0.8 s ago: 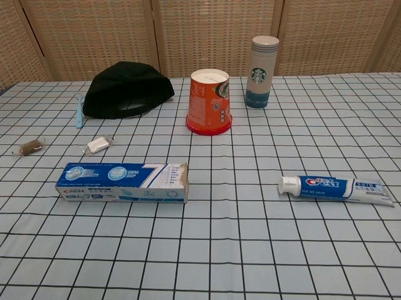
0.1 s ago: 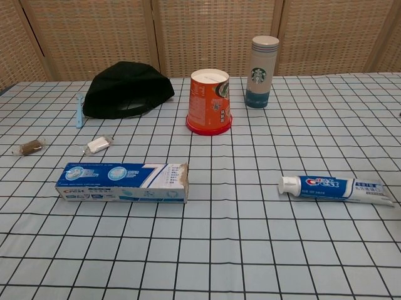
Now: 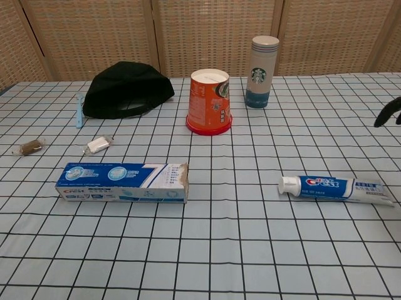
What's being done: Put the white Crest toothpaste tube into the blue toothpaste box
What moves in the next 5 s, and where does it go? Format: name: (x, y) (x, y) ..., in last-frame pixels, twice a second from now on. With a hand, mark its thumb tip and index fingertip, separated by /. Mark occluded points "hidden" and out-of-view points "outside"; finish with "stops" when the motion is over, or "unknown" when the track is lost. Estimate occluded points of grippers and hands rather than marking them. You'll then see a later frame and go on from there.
white and blue Crest toothpaste tube: (336, 189) (336, 189) (336, 189) (336, 189) (341, 172) (371, 147) (395, 146) (399, 139) (400, 131) (400, 94) (400, 34)
blue toothpaste box: (123, 182) (123, 182) (123, 182) (123, 182) (123, 182) (123, 182) (123, 182) (123, 180) (120, 174) (125, 153) (153, 125)
left robot hand: outside outside outside outside outside (11, 169)/(50, 93) (105, 197)/(147, 139) (114, 194)/(142, 150) (118, 188)/(135, 155) (125, 166)/(134, 132) (150, 140)/(156, 100)
right robot hand: (400, 163)/(376, 126) (350, 193)/(326, 155) (348, 204)/(328, 171) (345, 202)/(333, 177) (348, 185)/(341, 160) (379, 162)/(374, 134) (400, 163)/(400, 133) outside outside outside outside

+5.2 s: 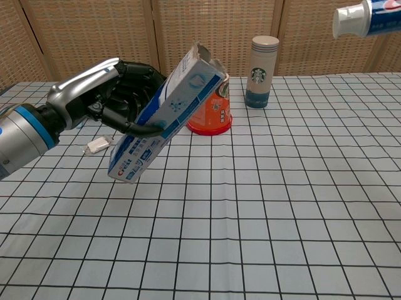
white and blue Crest toothpaste tube: (400, 9) (371, 8) (344, 18) (336, 28) (331, 35) (325, 37) hidden hidden hidden hidden hidden
blue toothpaste box: (167, 114) (195, 109) (212, 111) (223, 111) (238, 111) (243, 111) (234, 104) (182, 120) (157, 152) (156, 177) (159, 184)
left robot hand: (163, 131)/(168, 86) (192, 126)/(192, 85) (209, 129)/(207, 88) (219, 131)/(217, 88) (233, 131)/(231, 87) (238, 130)/(234, 87) (231, 122)/(226, 80) (178, 133)/(182, 95) (155, 164)/(165, 129) (152, 183)/(175, 128) (108, 158)/(133, 83)
right robot hand: outside outside (387, 17)/(378, 0) (372, 31)/(354, 3) (355, 42)/(331, 17) (335, 49)/(313, 27) outside outside outside outside outside

